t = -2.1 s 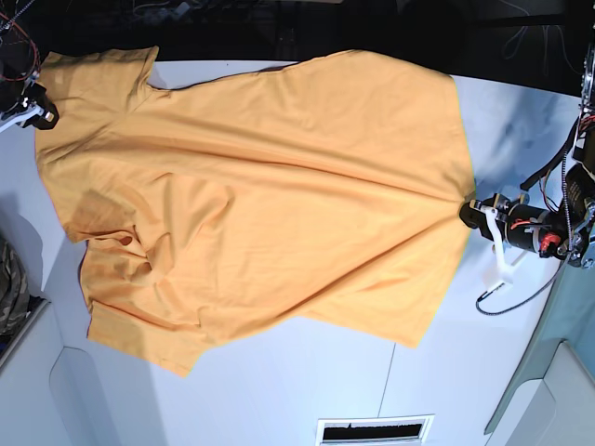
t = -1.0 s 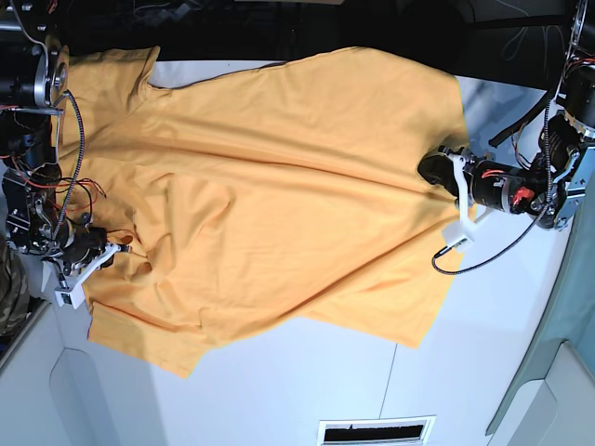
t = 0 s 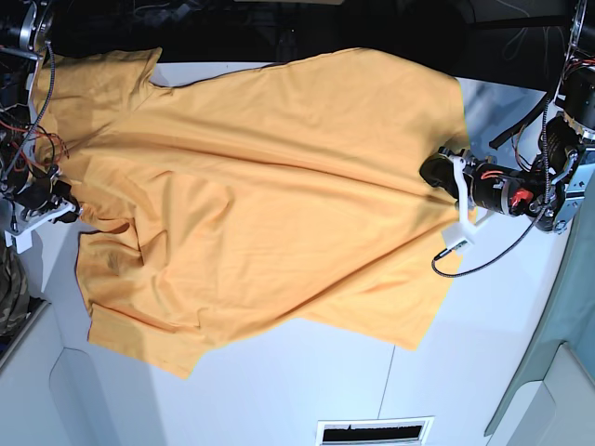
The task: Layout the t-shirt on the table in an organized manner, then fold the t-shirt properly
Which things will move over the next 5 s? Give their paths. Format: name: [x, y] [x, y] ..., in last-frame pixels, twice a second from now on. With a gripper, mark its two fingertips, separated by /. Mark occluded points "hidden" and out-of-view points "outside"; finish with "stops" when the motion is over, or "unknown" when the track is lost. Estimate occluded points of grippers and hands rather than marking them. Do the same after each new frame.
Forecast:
orange t-shirt: [253, 196] [251, 194] [248, 191] [246, 188] [245, 188] [237, 201] [237, 208] [237, 209] [237, 209] [238, 206] [240, 202]
robot's left gripper: [420, 171]/[419, 171] [420, 182]/[419, 182] [419, 188]/[418, 188] [451, 202]/[451, 202] [438, 130]/[438, 129] [427, 175]/[427, 174] [443, 182]/[442, 181] [486, 158]/[480, 153] [477, 121]/[468, 113] [470, 116]/[459, 109] [443, 117]/[430, 110]
robot's right gripper: [81, 199]/[81, 198] [64, 137]/[64, 137] [22, 125]/[22, 125] [52, 134]/[52, 134] [80, 145]/[80, 145] [84, 214]/[84, 214] [82, 232]/[82, 232] [32, 224]/[32, 224] [30, 121]/[29, 120] [33, 97]/[19, 91] [60, 94]/[45, 90]

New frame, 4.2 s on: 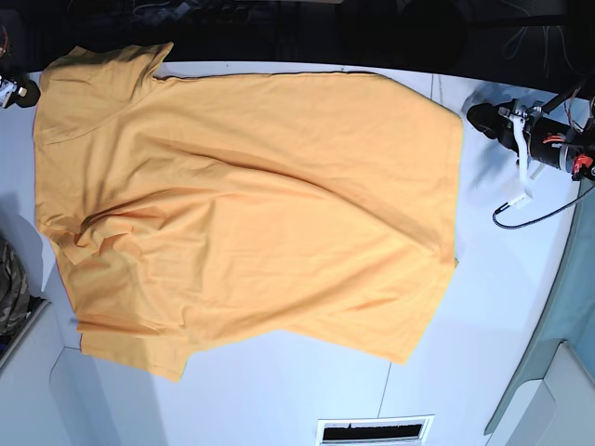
orange t-shirt: [237, 209] [239, 205] [241, 200] [243, 196] [245, 211] [247, 225] [249, 240] [254, 247] stops
robot's left gripper: [477, 125]/[467, 116] [466, 123]/[452, 115] [439, 95]/[433, 92] [449, 71]/[448, 70] [450, 79]/[449, 78] [470, 132]/[469, 131] [471, 177]/[469, 176] [472, 205]/[465, 203] [488, 217]/[469, 213] [485, 198]/[463, 199] [471, 195]/[458, 195]
robot's right gripper: [36, 104]/[22, 98] [42, 95]/[27, 89] [60, 85]/[57, 84] [65, 78]/[65, 78] [37, 71]/[36, 71] [18, 135]/[17, 134] [55, 203]/[55, 202] [79, 221]/[78, 221] [46, 234]/[28, 226] [54, 166]/[32, 154] [81, 178]/[66, 169]

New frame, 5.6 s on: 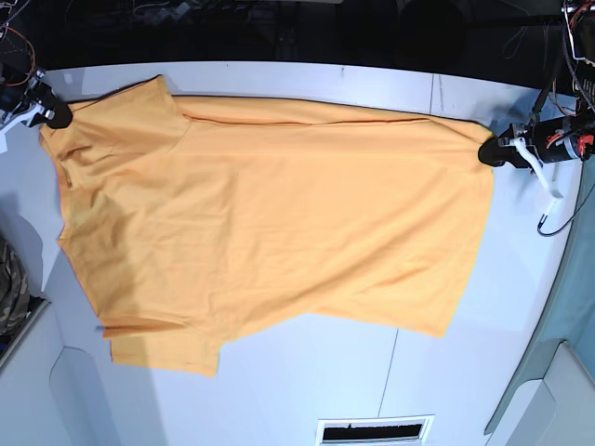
orange t-shirt: [258, 215] [256, 204] [256, 198] [256, 197] [257, 197] [257, 197] [257, 197] [251, 196] [242, 177] stops
robot's left gripper: [483, 156]/[481, 156] [479, 133]/[477, 133] [477, 126]/[467, 124] [475, 165]/[464, 158] [496, 214]/[478, 207] [508, 254]/[491, 259] [460, 256]/[446, 262] [442, 262]/[441, 262] [456, 231]/[455, 231] [453, 225]/[452, 225] [453, 218]/[452, 218]
robot's right gripper: [68, 126]/[67, 126] [47, 104]/[47, 103] [45, 109]/[37, 102] [2, 186]/outside [39, 296]/[25, 287] [65, 254]/[52, 245] [91, 262]/[79, 255] [63, 264]/[62, 263] [43, 206]/[41, 205] [29, 246]/[12, 233] [73, 285]/[49, 276]

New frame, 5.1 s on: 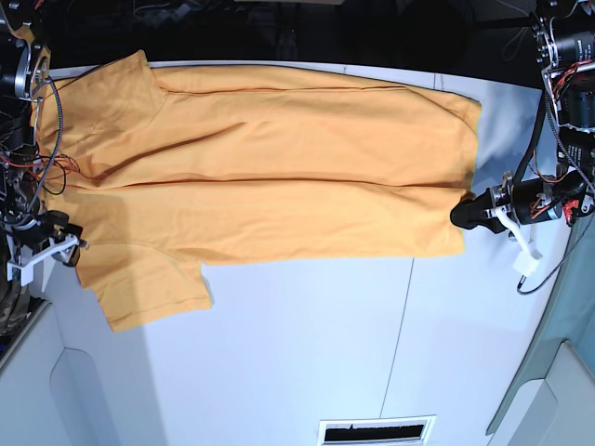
orange t-shirt: [241, 173] [240, 173] [238, 171] [238, 151] [240, 139] [242, 136] [242, 136] [242, 137] [244, 133] stops
robot's left gripper: [453, 218]/[452, 218] [454, 221]/[453, 221] [466, 227]/[465, 227] [478, 207]/[477, 207] [474, 151]/[473, 151] [474, 149]/[467, 148] [474, 148]/[467, 147] [475, 146]/[468, 145] [479, 145]/[468, 143] [479, 149]/[469, 147] [511, 177]/[502, 177]
robot's right gripper: [77, 269]/[53, 261] [106, 263]/[93, 261] [81, 284]/[80, 283] [76, 254]/[75, 254] [98, 151]/[97, 151] [79, 208]/[56, 205] [81, 227]/[65, 217] [92, 242]/[91, 242] [104, 202]/[103, 202] [110, 134]/[101, 135] [108, 168]/[94, 170]

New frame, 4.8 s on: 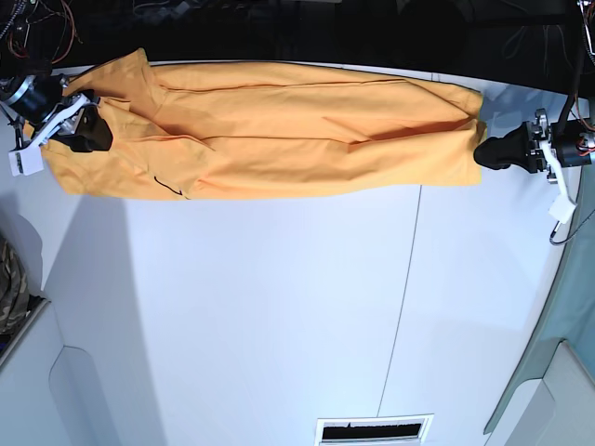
orange t-shirt: [246, 130] [246, 129] [246, 128] [246, 127] [254, 131] [274, 142] [281, 148] [252, 143] [255, 145] [242, 153] [205, 159]
robot's left gripper: [488, 161]/[479, 161] [502, 161]/[483, 160] [483, 155]/[460, 153] [458, 136]/[437, 133] [465, 143]/[462, 142] [524, 188]/[521, 188] [418, 208]/[415, 205] [309, 166]/[289, 143] [274, 179]/[253, 158] [264, 187]/[245, 167] [270, 149]/[255, 128]
robot's right gripper: [110, 153]/[95, 155] [115, 168]/[115, 168] [141, 141]/[141, 141] [141, 143]/[141, 143] [141, 157]/[140, 157] [137, 204]/[129, 205] [114, 198]/[106, 198] [104, 161]/[83, 158] [167, 149]/[146, 148] [146, 151]/[143, 151] [93, 164]/[91, 163]

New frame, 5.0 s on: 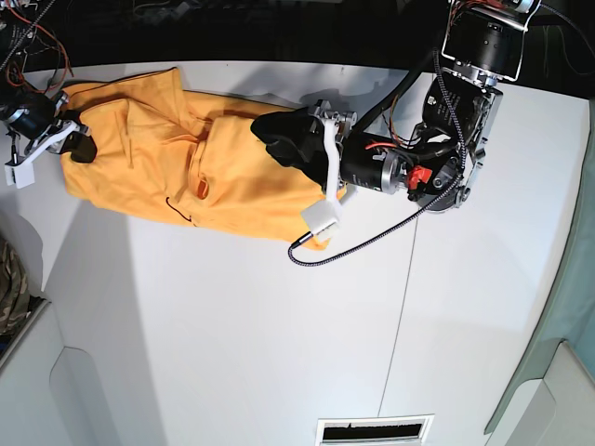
orange t-shirt: [205, 159] [180, 194] [281, 190] [279, 188] [277, 185] [288, 190] [300, 195] [301, 195] [304, 190] [307, 185] [308, 184]
robot's left gripper: [270, 149]/[255, 128] [333, 166]/[312, 152] [328, 133]/[309, 125] [360, 145]/[343, 139] [302, 144]/[298, 141] [293, 151]/[288, 148] [326, 244]/[321, 242] [358, 238]/[354, 236] [366, 148]/[363, 145] [398, 135]/[394, 134] [417, 26]/[413, 24]
robot's right gripper: [93, 164]/[91, 163] [80, 228]/[78, 228] [289, 198]/[279, 203] [299, 246]/[269, 261] [256, 312]/[256, 312] [252, 255]/[251, 255] [269, 171]/[268, 171] [212, 207]/[211, 208] [267, 154]/[267, 154] [225, 146]/[225, 146] [191, 35]/[191, 35]

